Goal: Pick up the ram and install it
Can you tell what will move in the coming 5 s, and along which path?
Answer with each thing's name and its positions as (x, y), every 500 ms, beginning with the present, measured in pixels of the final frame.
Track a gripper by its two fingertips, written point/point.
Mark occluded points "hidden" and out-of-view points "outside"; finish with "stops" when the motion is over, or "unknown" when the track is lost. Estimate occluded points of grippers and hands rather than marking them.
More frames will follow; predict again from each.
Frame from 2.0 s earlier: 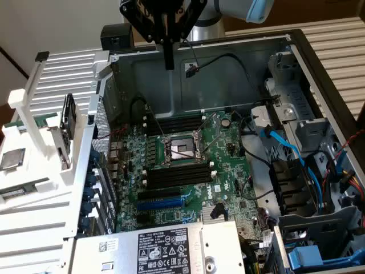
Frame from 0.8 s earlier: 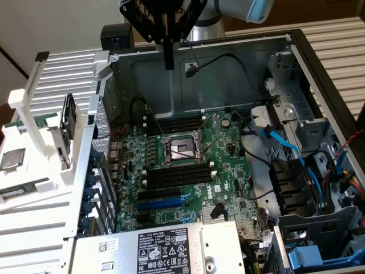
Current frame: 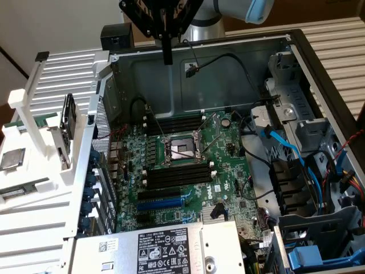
black robot gripper: (166, 64)/(171, 63) (158, 60)/(163, 60) (149, 57)/(153, 56) (136, 56)/(140, 55) (122, 55)/(127, 54) (108, 55)/(113, 55) (94, 56)/(99, 55) (82, 56)/(87, 55) (70, 55)/(74, 55) (56, 56)/(61, 56) (44, 58)/(49, 57)

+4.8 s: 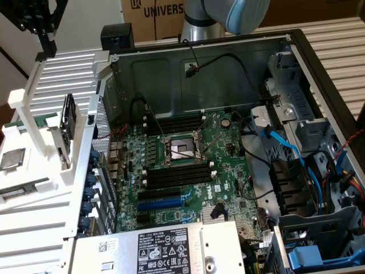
black robot gripper: (48, 57)/(53, 56) (38, 59)/(43, 58) (26, 60)/(31, 59) (16, 61)/(21, 61) (8, 63)/(12, 62) outside outside outside outside outside outside

